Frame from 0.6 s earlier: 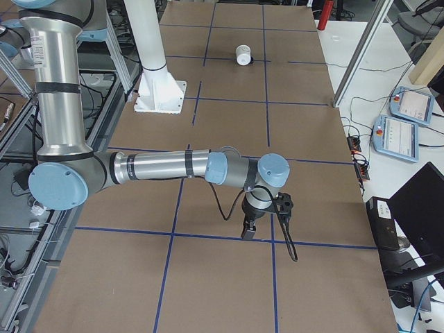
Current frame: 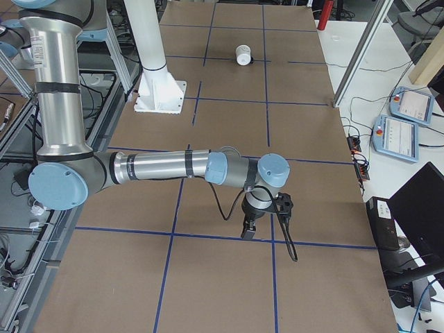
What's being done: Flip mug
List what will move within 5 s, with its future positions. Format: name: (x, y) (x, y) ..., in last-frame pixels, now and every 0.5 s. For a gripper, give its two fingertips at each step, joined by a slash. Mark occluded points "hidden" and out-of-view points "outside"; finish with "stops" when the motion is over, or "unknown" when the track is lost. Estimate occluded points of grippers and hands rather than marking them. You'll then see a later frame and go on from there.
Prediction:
white mug: (243, 55) (243, 55) (243, 55) (243, 55) (243, 55) (244, 55) (246, 54) (247, 53) (251, 54) (253, 58) (246, 76)
right gripper: outside outside outside (248, 30)/(248, 26) (245, 41)/(245, 37) (244, 49)/(244, 45) (246, 49)/(246, 46) (249, 50)/(248, 47) (254, 52)/(253, 50) (257, 59)/(256, 57) (249, 81)/(249, 78)

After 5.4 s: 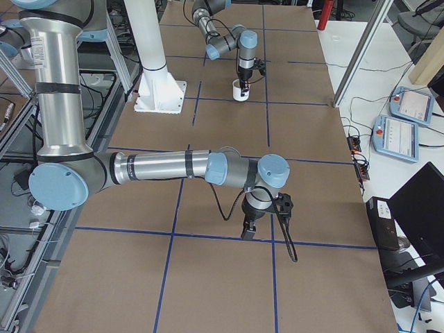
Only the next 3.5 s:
right gripper: (243, 96)/(243, 94) (248, 80)/(248, 77) (253, 63)/(253, 60) (259, 46)/(259, 42) outside outside outside outside

